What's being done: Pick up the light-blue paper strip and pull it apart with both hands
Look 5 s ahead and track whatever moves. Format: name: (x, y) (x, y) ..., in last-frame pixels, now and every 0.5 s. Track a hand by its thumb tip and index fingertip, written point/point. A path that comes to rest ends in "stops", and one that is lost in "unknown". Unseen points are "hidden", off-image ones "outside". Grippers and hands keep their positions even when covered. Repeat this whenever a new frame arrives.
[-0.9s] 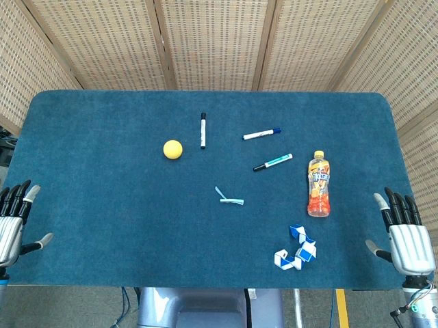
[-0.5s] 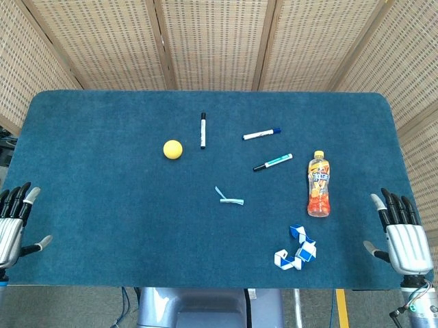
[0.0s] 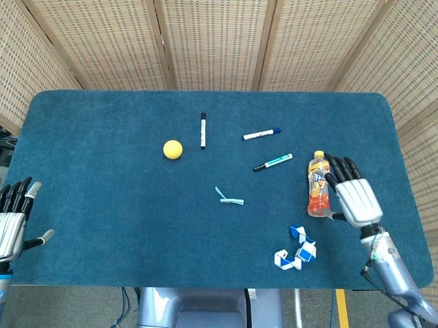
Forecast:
light-blue paper strip: (231, 201) (231, 201) (231, 201) (231, 201) (231, 202) (228, 199) (219, 189) (213, 185) (210, 185) stops
small light-blue paper slip: (220, 193) (220, 193) (220, 193) (220, 193) (220, 195) (215, 194) (206, 184) (199, 180) (195, 181) stops
left robot hand: (53, 231)/(40, 183) (49, 229)/(33, 181) (47, 230)/(30, 182) (48, 231)/(33, 183) (49, 231)/(34, 183) (53, 225)/(41, 177) (91, 192)/(90, 150) (149, 176)/(156, 145) (179, 185)/(188, 163) (189, 180)/(192, 170) (192, 181)/(192, 176)
right robot hand: (324, 210)/(316, 172) (264, 201)/(260, 180) (237, 203)/(234, 189) (237, 205)/(235, 194) (238, 203)/(236, 197) (234, 199)/(232, 194) (227, 190)/(225, 184) (220, 186)/(218, 180) (218, 186)/(216, 180) stops

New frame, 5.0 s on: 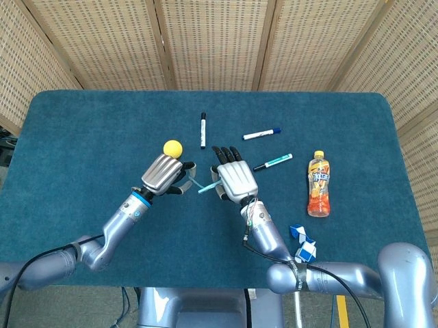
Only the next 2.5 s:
light-blue paper strip: (209, 187) (211, 186) (217, 184) (224, 182) (219, 184) (216, 184)
small light-blue paper slip: (195, 182) (196, 181) (190, 181) (152, 169) (158, 169) (162, 169)
left robot hand: (192, 181)/(192, 176) (194, 180)/(196, 177) (183, 178)/(185, 175) (144, 168)/(145, 165) (97, 177)/(87, 146) (69, 183)/(53, 135)
right robot hand: (217, 187)/(215, 180) (218, 186)/(216, 180) (225, 184)/(223, 178) (232, 183)/(230, 178) (259, 184)/(256, 153) (275, 184)/(271, 138)

